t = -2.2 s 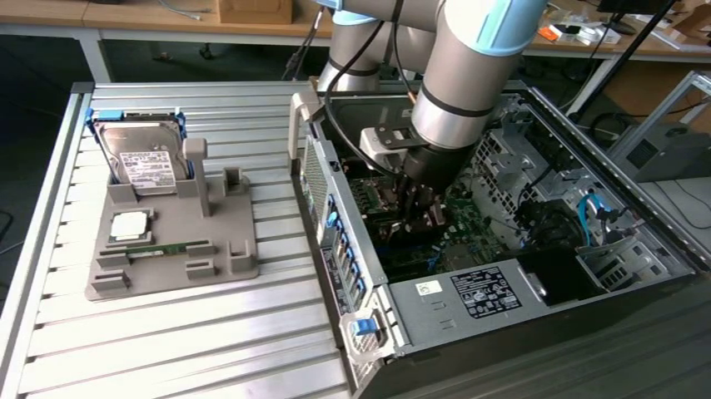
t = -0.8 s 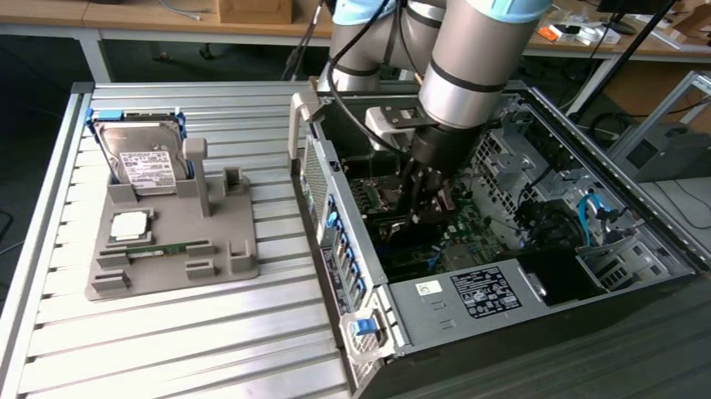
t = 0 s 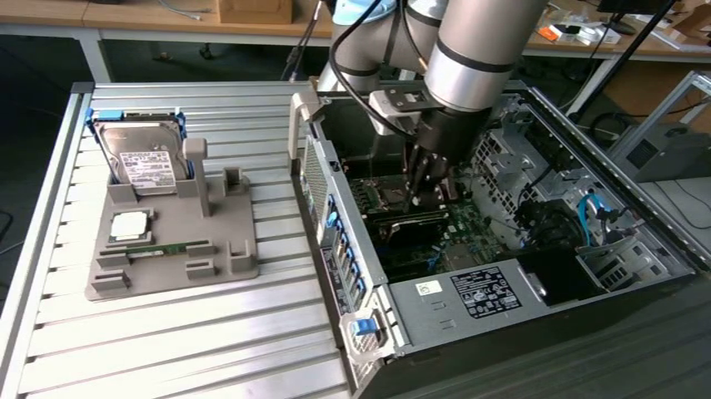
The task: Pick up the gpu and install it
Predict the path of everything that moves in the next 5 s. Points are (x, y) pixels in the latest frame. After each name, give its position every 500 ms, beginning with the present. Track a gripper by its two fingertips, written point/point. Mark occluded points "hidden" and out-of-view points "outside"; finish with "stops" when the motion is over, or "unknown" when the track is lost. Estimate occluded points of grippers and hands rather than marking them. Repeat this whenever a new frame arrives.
gripper: (408, 207)/(410, 211) (416, 208)/(417, 208) (433, 207)/(433, 207) (446, 205)/(446, 206) (455, 204)/(455, 205) (457, 204)/(457, 204) (457, 204)/(457, 204) (455, 204)/(455, 205) (437, 207)/(437, 207) (420, 208)/(420, 209) (409, 211)/(409, 211)

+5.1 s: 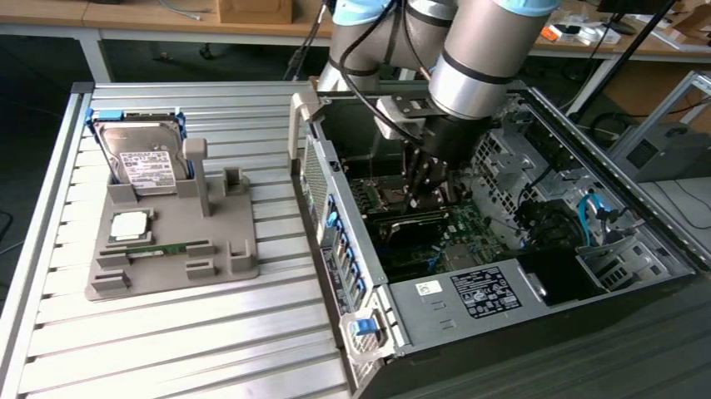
gripper: (405, 212)/(405, 212) (397, 214)/(397, 215) (386, 217)/(386, 218) (381, 219)/(381, 220) (378, 221)/(378, 222) (376, 223)/(376, 223) (374, 224)/(374, 224) (373, 225)/(373, 225) stops

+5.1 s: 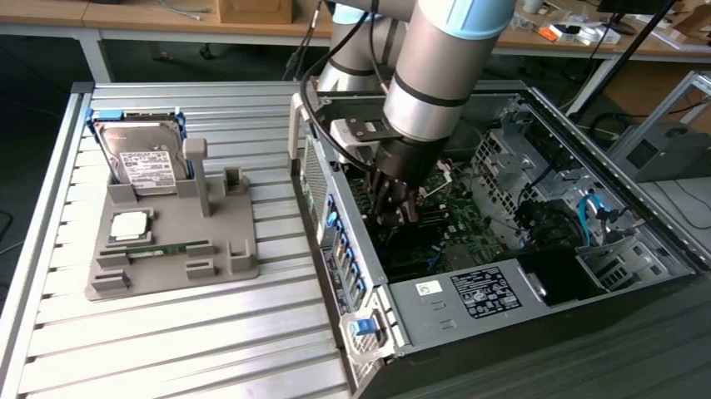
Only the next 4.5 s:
gripper: (373, 230)/(373, 230) (373, 231)/(373, 231) (374, 228)/(374, 229) (378, 221)/(378, 221) (392, 218)/(392, 219) (406, 216)/(406, 217) (420, 214)/(420, 215) (435, 212)/(435, 212) (444, 210)/(445, 211) (445, 210)/(445, 210)

